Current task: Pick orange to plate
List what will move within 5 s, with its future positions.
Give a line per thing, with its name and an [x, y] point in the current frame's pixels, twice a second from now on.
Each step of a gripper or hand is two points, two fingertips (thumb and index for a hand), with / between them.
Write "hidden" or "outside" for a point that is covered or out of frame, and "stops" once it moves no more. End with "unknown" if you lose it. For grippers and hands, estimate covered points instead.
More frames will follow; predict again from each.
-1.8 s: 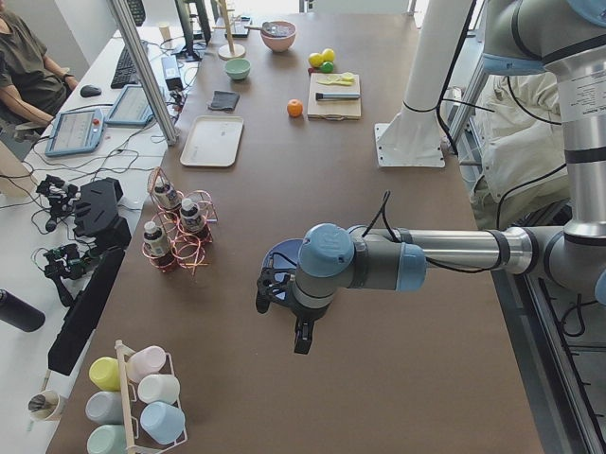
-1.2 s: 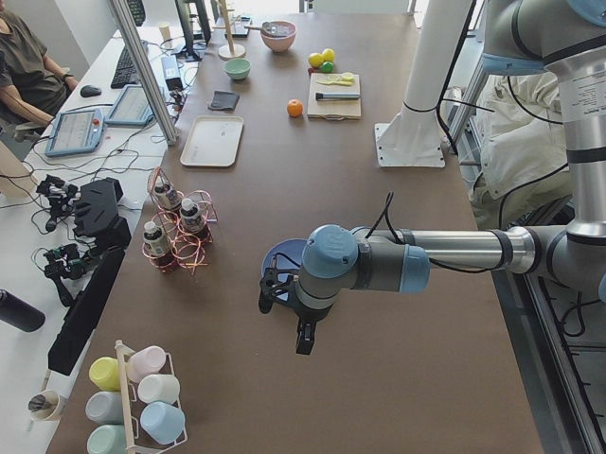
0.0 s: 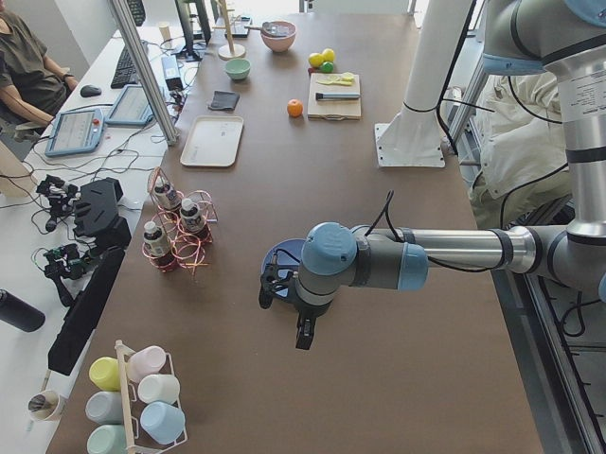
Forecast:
blue plate: [297, 270] [297, 270] [297, 270] [297, 270] [297, 270] [297, 270] [297, 270] [294, 263] [290, 255] [289, 219] [290, 174]
robot's left gripper: [301, 340]/[306, 304] [302, 336]/[308, 300] [295, 326]/[301, 293] [287, 320]/[291, 289] [284, 315]/[287, 287] [282, 307]/[285, 285] [283, 306]/[287, 285] [285, 300]/[286, 293] [283, 287]/[283, 286] [280, 238]/[280, 237] [289, 186]/[289, 185]
robot's right gripper: [309, 11]/[305, 4] [309, 11]/[305, 5] [309, 11]/[305, 4] [309, 11]/[305, 4] [309, 12]/[305, 5] [309, 12]/[305, 5] [309, 13]/[306, 6] [309, 13]/[305, 6] [309, 13]/[305, 5] [304, 13]/[299, 7] [296, 26]/[291, 20]

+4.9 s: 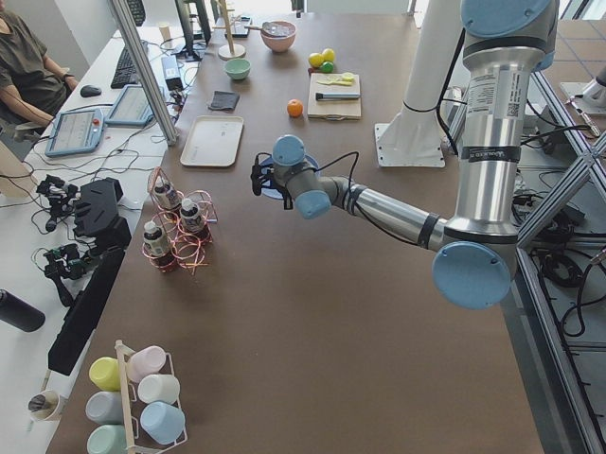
blue plate: [289, 177] [294, 163] [299, 148] [304, 139] stops
robot's left gripper: [288, 196]/[288, 195] [297, 164]/[297, 163] [305, 159]/[305, 158] [309, 158]/[309, 157] [310, 162]/[309, 156] [311, 166]/[308, 148] [311, 166]/[308, 148] [310, 166]/[307, 148] [298, 169]/[296, 150] [287, 187]/[289, 168] [287, 187]/[289, 168]
robot's right gripper: [297, 22]/[292, 16] [292, 42]/[288, 36] [294, 72]/[290, 63] [293, 90]/[288, 81] [293, 102]/[289, 92] [295, 109]/[291, 98] [296, 113]/[292, 103] [296, 115]/[292, 106] [296, 119]/[293, 110] [310, 136]/[307, 125] [308, 146]/[305, 135]

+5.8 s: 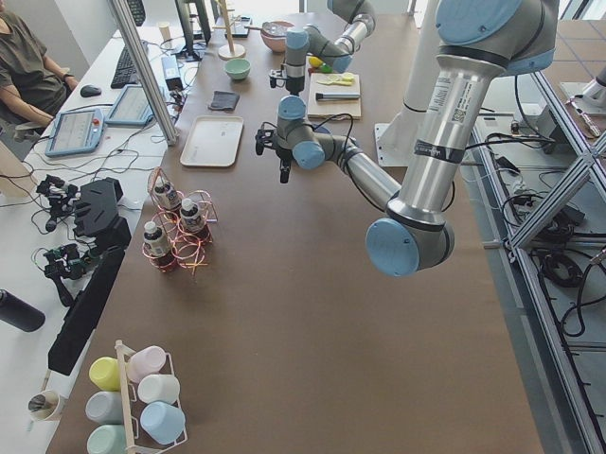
robot's left gripper: [284, 184]/[286, 164] [268, 213]/[274, 190] [260, 277]/[272, 249] [269, 308]/[280, 276] [280, 326]/[288, 293] [284, 337]/[291, 303] [284, 337]/[290, 303] [284, 336]/[290, 302] [282, 334]/[288, 300] stops
robot's right gripper: [294, 124]/[292, 113] [277, 61]/[273, 53] [283, 21]/[277, 14] [292, 8]/[286, 2] [294, 5]/outside stops

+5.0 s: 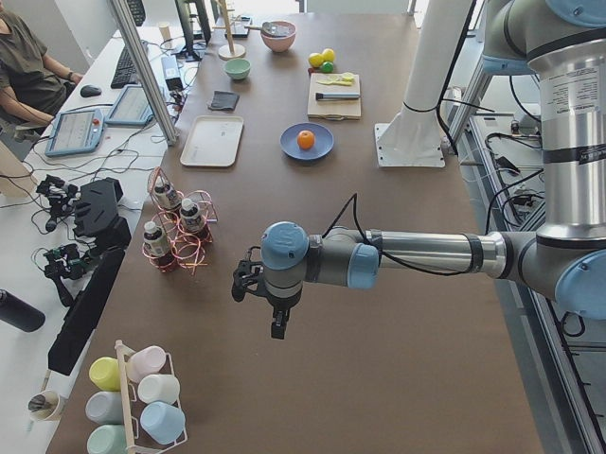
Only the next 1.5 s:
human hand on the left: [54, 117]/[56, 122] [54, 117]/[56, 122] [62, 102]/[64, 106] [68, 90]/[71, 93]
human hand on the right: [80, 81]/[84, 80] [80, 81]/[84, 80] [76, 70]/[81, 71] [74, 61]/[79, 64]

